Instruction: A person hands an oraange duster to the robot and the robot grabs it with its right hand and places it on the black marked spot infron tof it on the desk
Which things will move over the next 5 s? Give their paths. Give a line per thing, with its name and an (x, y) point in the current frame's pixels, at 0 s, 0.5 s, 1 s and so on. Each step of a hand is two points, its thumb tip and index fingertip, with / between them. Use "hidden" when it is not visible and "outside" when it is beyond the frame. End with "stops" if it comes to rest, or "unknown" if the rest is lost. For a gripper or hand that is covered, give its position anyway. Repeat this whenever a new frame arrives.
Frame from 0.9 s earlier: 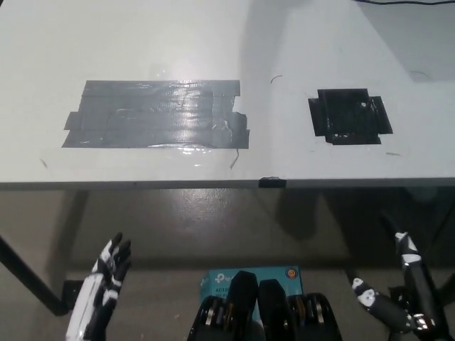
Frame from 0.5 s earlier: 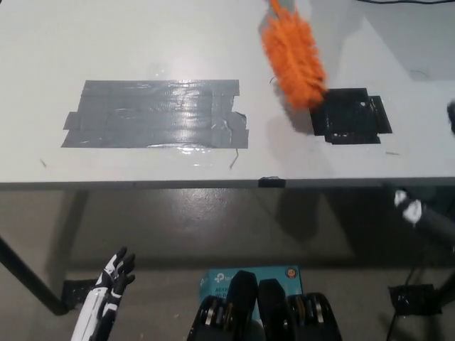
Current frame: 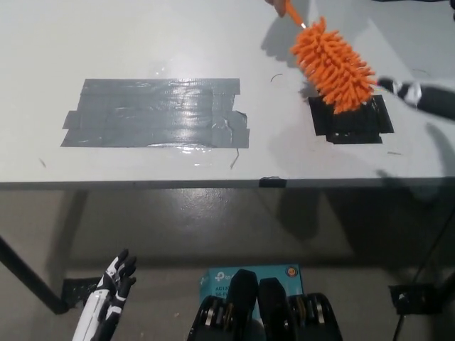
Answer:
orange duster: (328, 60) (348, 57) (347, 67) (365, 72) (380, 63) (397, 50) (434, 41) (414, 61) (366, 91) (355, 107) (356, 113)
left robot hand: (134, 278)/(127, 249) (140, 277)/(134, 249) (142, 275)/(134, 245) (140, 271)/(134, 242) (139, 267)/(133, 239) (137, 268)/(131, 238) (123, 267)/(116, 237) (113, 267)/(106, 237) (111, 268)/(103, 238) (111, 264)/(103, 233) (113, 256)/(105, 227)
right robot hand: (377, 82)/(451, 0) (328, 75)/(365, 0) (329, 92)/(355, 37) (354, 96)/(369, 51) (368, 86)/(382, 39) (378, 74)/(396, 13) (413, 57)/(435, 0) (397, 76)/(420, 35) (350, 104)/(370, 64) (327, 112)/(345, 63) (326, 78)/(348, 13)
human hand: (289, 1)/(282, 14) (306, 0)/(297, 7) (307, 8)/(300, 19) (323, 20)/(318, 34) outside outside outside outside outside outside outside

